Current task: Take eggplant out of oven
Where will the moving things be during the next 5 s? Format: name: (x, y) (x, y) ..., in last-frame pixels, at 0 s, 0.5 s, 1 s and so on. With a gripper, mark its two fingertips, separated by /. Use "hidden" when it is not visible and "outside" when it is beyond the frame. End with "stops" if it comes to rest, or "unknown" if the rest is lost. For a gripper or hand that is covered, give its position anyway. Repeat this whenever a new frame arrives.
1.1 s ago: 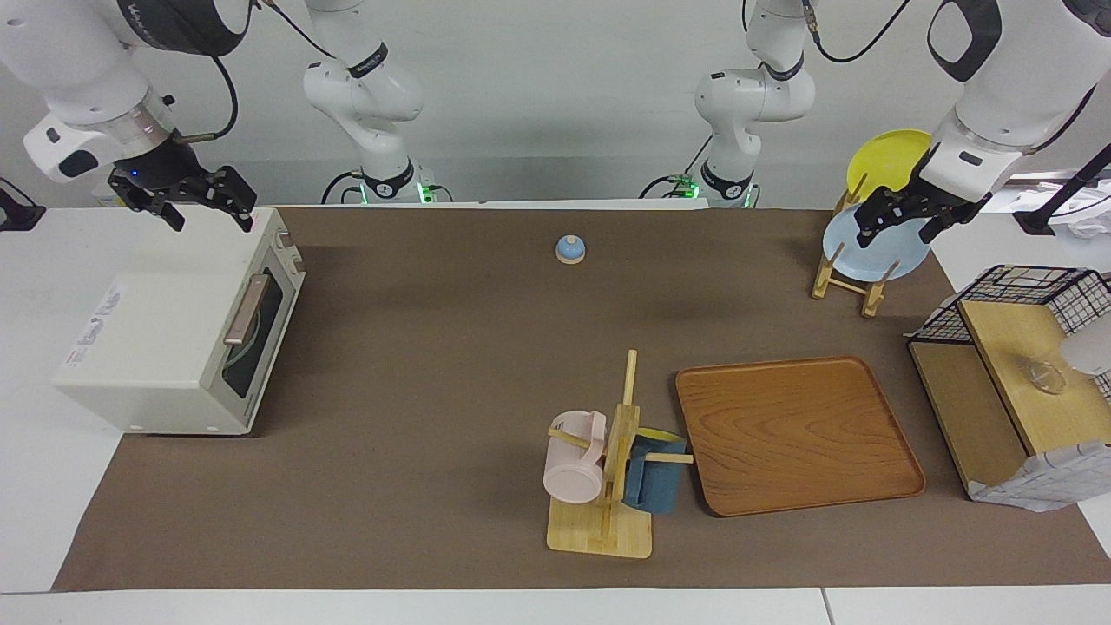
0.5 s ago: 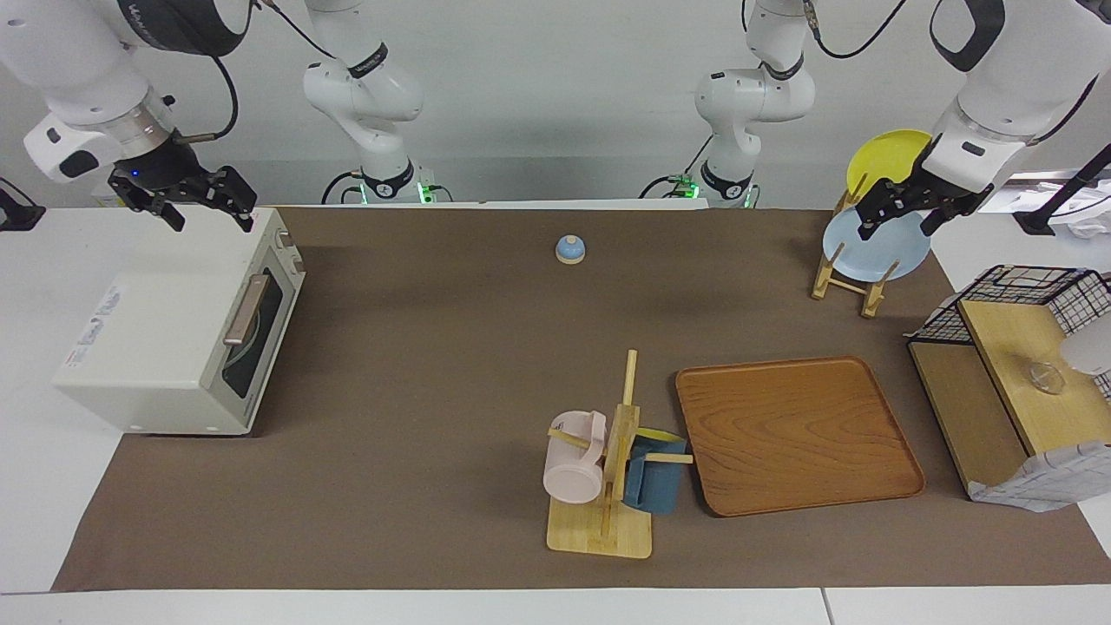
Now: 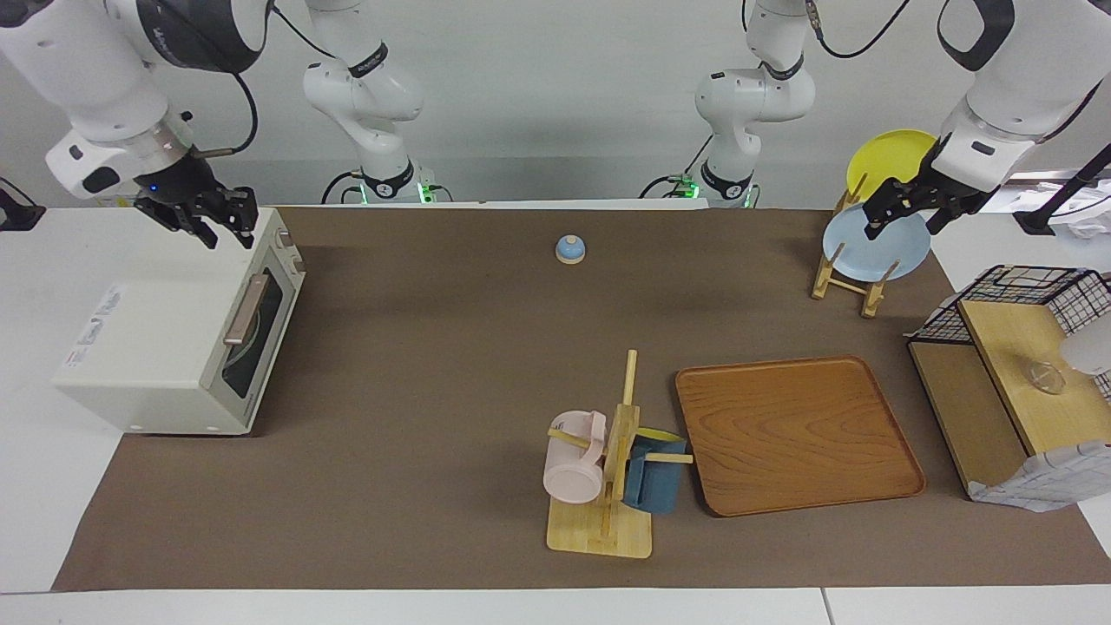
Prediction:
oven door: (255, 337) (255, 337) (255, 337) (263, 340) (283, 347) (311, 358) stops
robot's right gripper: (214, 244)/(249, 244) (253, 293)/(254, 293) (249, 298)/(250, 298) (256, 303)/(257, 303) (320, 328)/(321, 328) (359, 368)/(359, 368) (365, 377)/(365, 377) (383, 366)/(392, 366) (308, 330)/(335, 334) (301, 337)/(324, 341) (305, 342)/(307, 342)

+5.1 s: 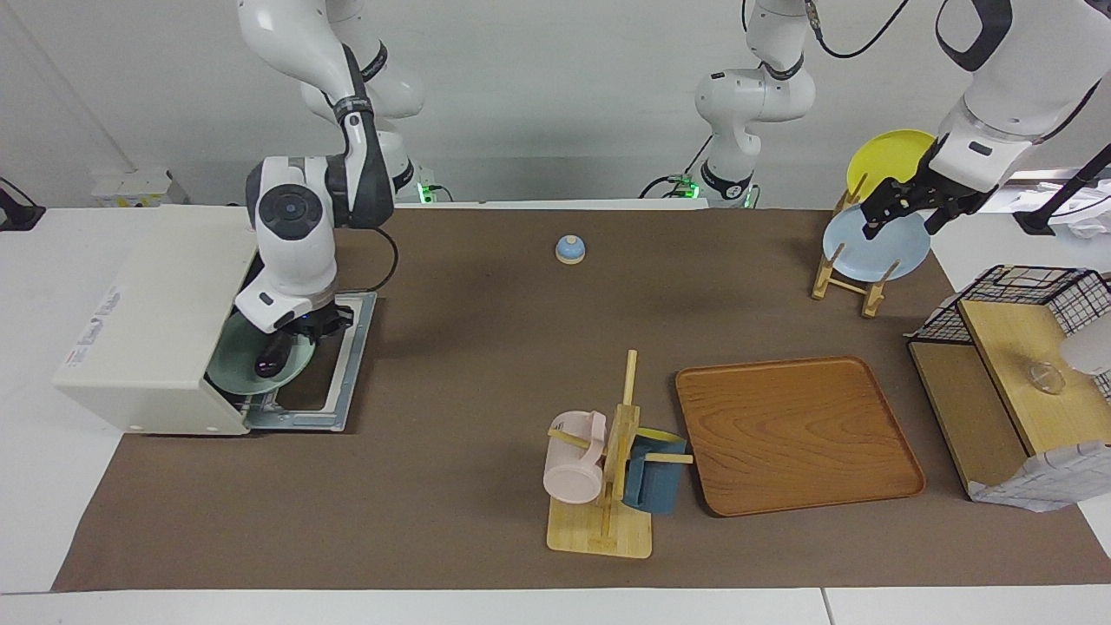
oven door: (314, 359) (314, 359) (314, 359) (314, 359) (314, 359) (314, 359) (314, 359) (314, 359) (310, 357) (284, 347) (259, 338)
green plate: (262, 347) (398, 343) (554, 340) (568, 342) stops
dark eggplant: (278, 342) (413, 336) (565, 333) (581, 339) (581, 339) (583, 339) (607, 344) (698, 369) (791, 404) (824, 419) (835, 420)
robot's left gripper: (872, 235)/(930, 229) (888, 233)/(945, 224) (885, 243)/(937, 234) (794, 278)/(844, 277) (636, 332)/(681, 327) (569, 348)/(611, 342) (574, 354)/(593, 350) (708, 390)/(728, 385) (794, 423)/(820, 419) (829, 359)/(883, 349) (865, 272)/(921, 263)
robot's right gripper: (316, 341)/(317, 341) (465, 323)/(466, 324) (605, 347)/(606, 347) (608, 351)/(633, 357) (502, 338)/(535, 343) (401, 341)/(413, 343) (373, 353)/(375, 353) (365, 354)/(367, 354) (363, 352)/(365, 352) (327, 323)/(329, 323) (240, 294)/(255, 294)

